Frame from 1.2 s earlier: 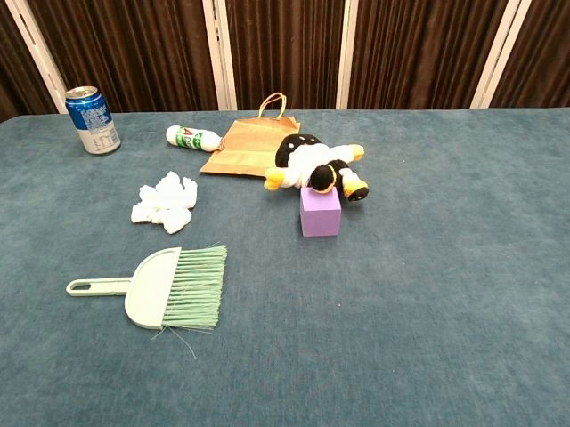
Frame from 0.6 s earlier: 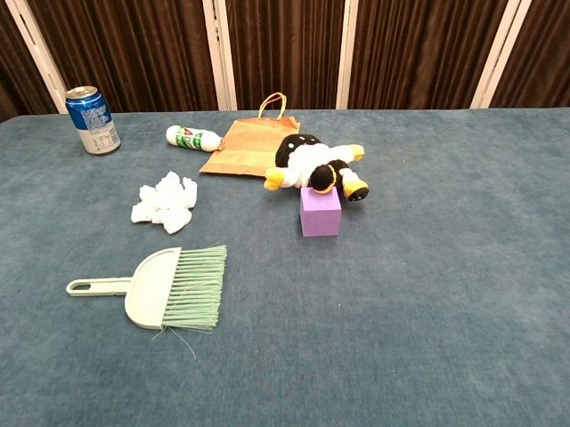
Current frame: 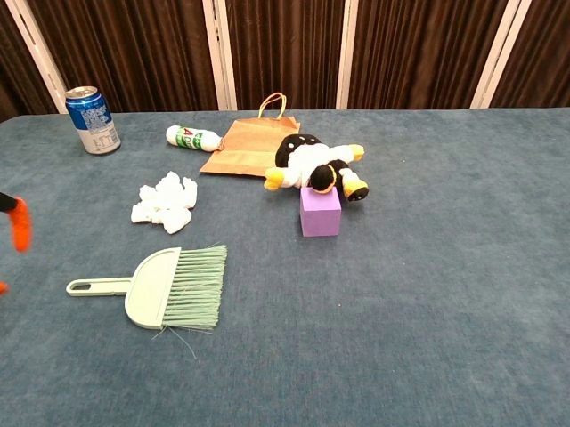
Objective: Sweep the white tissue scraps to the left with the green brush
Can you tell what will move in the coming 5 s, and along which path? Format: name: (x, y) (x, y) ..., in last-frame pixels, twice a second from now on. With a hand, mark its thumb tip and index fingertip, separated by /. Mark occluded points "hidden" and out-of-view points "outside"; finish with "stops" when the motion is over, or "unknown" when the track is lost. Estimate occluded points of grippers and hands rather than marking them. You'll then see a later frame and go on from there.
green hand brush: (160, 288) (160, 288) (160, 288) (160, 283) (173, 242) (201, 202) (151, 186) (82, 149) (115, 171) (174, 210) (46, 149)
white tissue scraps: (166, 203) (166, 203) (166, 203) (166, 203) (166, 203) (166, 203) (163, 203) (147, 194) (142, 193) (141, 194) (127, 187)
robot hand with orange fingertips: (5, 287)/(22, 248) (92, 291)/(105, 270) (111, 297)/(123, 274) (113, 290)/(124, 267) (126, 234)/(136, 217) (159, 183)/(169, 170) (110, 172)/(118, 159) (35, 137)/(41, 123) (69, 159)/(76, 146) (132, 197)/(140, 185) (1, 135)/(6, 122)

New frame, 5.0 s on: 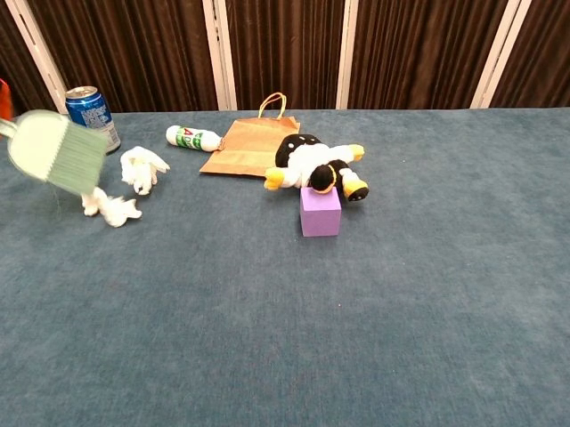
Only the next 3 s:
green hand brush: (46, 149) (99, 113) (124, 189) (0, 153) (18, 119) (84, 204) (118, 278)
white tissue scraps: (127, 187) (109, 192) (109, 192) (42, 184) (35, 191) stops
robot hand with orange fingertips: (1, 135)/(6, 122) (51, 107)/(58, 91) (79, 179)/(86, 165) outside outside (39, 215)/(51, 197) (20, 277)/(61, 190)

